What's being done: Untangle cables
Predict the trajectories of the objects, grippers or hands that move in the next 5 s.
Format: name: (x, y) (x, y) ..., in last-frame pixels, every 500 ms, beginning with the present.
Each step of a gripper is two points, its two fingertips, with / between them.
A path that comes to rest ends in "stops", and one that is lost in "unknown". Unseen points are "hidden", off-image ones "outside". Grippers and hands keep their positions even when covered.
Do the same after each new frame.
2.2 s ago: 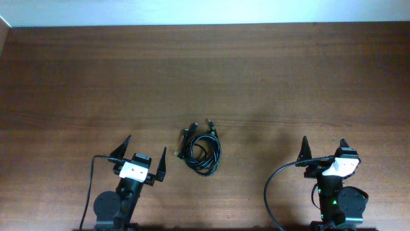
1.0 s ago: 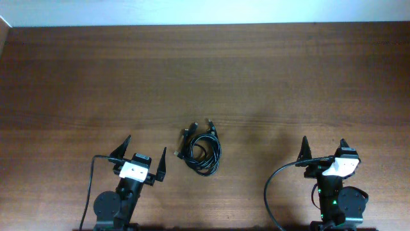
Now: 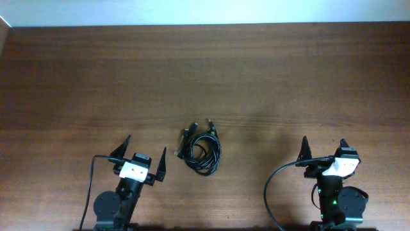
robot's left gripper: (131, 136)/(165, 147) (131, 136)/(165, 147) (131, 136)/(165, 147) (131, 136)/(165, 147) (137, 139)/(168, 149) (144, 150)/(174, 162) (144, 143)/(172, 154) (166, 135)/(191, 153) (177, 133)/(200, 149) (182, 133)/(204, 148) (179, 132)/(204, 141)

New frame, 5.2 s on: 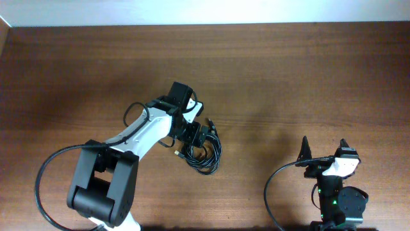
tangled black cable bundle: (201, 148) (201, 146) (201, 144) (203, 141) (204, 140) (204, 139) (206, 140) (194, 130) (188, 127) (198, 131) (206, 136)
robot's left gripper: (179, 131)/(204, 140) (182, 133)/(202, 138) (185, 139)/(198, 142) (190, 137)/(199, 139) (191, 136)/(198, 138) (195, 137)/(196, 137) (196, 141)/(197, 141) (178, 118)/(179, 118) (170, 120)/(171, 120) (173, 122)/(174, 123) (191, 124)/(192, 125)
robot's right gripper: (305, 137)/(340, 140) (305, 137)/(340, 140) (305, 137)/(340, 140) (305, 137)/(340, 140) (305, 137)/(340, 140) (305, 137)/(340, 140) (305, 137)/(340, 140) (305, 137)/(340, 139) (274, 154)/(299, 136) (266, 157)/(282, 132) (265, 182)/(269, 144)

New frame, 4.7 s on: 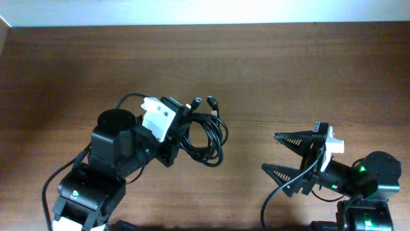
tangled black cable bundle: (203, 133) (208, 138) (200, 121) (192, 116) (213, 121) (228, 125) (224, 123) (220, 121) (228, 124) (225, 125) (218, 119)
robot's left gripper: (185, 122)/(186, 122) (193, 126)/(194, 126) (181, 118)/(182, 118) (173, 115)/(174, 115) (186, 109)/(187, 109) (206, 116)/(207, 116) (171, 112)/(172, 112) (201, 113)/(202, 113) (217, 121)/(218, 122) (210, 118)/(211, 118) (202, 111)/(203, 111)
robot's right gripper: (264, 164)/(275, 136) (265, 183)/(268, 146) (265, 169)/(271, 140) (264, 158)/(268, 135) (255, 177)/(252, 144) (239, 147)/(240, 130) (246, 111)/(268, 103) (238, 133)/(260, 114) (237, 123)/(262, 109) (222, 139)/(237, 118) (217, 147)/(225, 124)

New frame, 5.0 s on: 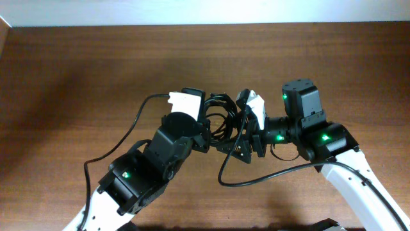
tangled black cable bundle: (218, 119) (201, 111) (194, 105) (199, 103) (202, 102) (205, 102) (205, 102) (202, 104) (196, 106) (194, 110) (193, 112)
robot's left gripper: (202, 111)/(203, 111) (179, 107)/(180, 107) (173, 110)/(173, 109) (183, 108)/(183, 107) (184, 108)/(184, 107) (192, 109)/(192, 108) (193, 110)/(193, 109) (200, 113)/(200, 112) (180, 116)/(181, 115) (176, 114)/(177, 113) (173, 111)/(174, 111)
robot's right gripper: (217, 147)/(225, 124) (219, 133)/(237, 121) (214, 152)/(215, 138) (208, 136)/(216, 123) (209, 135)/(215, 124) (212, 126)/(218, 118) (216, 119)/(219, 115) (219, 114)/(219, 114) (214, 122)/(214, 122) (210, 125)/(210, 125) (209, 141)/(215, 129)

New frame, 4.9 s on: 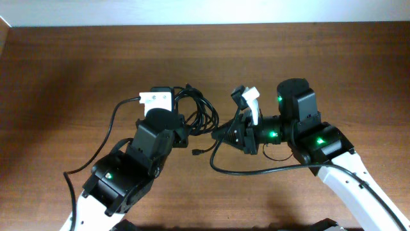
tangled black cable bundle: (195, 114) (188, 105) (192, 99) (197, 100) (202, 102) (204, 106) (195, 120) (189, 126) (190, 130) (191, 122) (193, 111)
robot's left gripper: (173, 111)/(174, 111) (172, 109)/(172, 109) (179, 109)/(179, 108) (193, 114)/(193, 113) (198, 112)/(198, 112) (197, 114)/(197, 114) (166, 112)/(166, 111) (143, 106)/(144, 105) (146, 107)/(146, 107) (127, 103)/(127, 103) (142, 105)/(142, 105)
robot's right gripper: (212, 135)/(213, 134) (209, 148)/(219, 132) (207, 142)/(217, 123) (205, 140)/(213, 120) (200, 141)/(205, 129) (205, 133)/(206, 133) (209, 148)/(209, 148) (210, 155)/(210, 155) (225, 160)/(225, 160) (244, 156)/(245, 156) (208, 151)/(222, 144)

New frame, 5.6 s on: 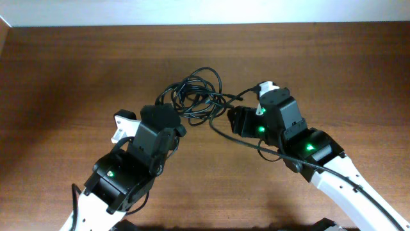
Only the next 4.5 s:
tangled black cable bundle: (194, 98) (194, 84) (190, 81) (184, 86) (189, 82) (205, 83) (206, 92) (197, 96) (204, 108) (209, 119)
robot's left gripper: (169, 106)/(168, 106) (172, 94)/(172, 94) (175, 96)/(175, 96) (163, 93)/(163, 93) (169, 91)/(169, 91) (187, 91)/(187, 91) (189, 92)/(189, 92) (177, 87)/(177, 87) (191, 90)/(191, 90) (212, 107)/(212, 107)
robot's right gripper: (229, 113)/(247, 115) (219, 89)/(236, 90) (248, 73)/(256, 75) (206, 115)/(222, 113) (200, 121)/(209, 114) (210, 118)/(219, 112) (218, 122)/(218, 122) (216, 130)/(216, 130) stops

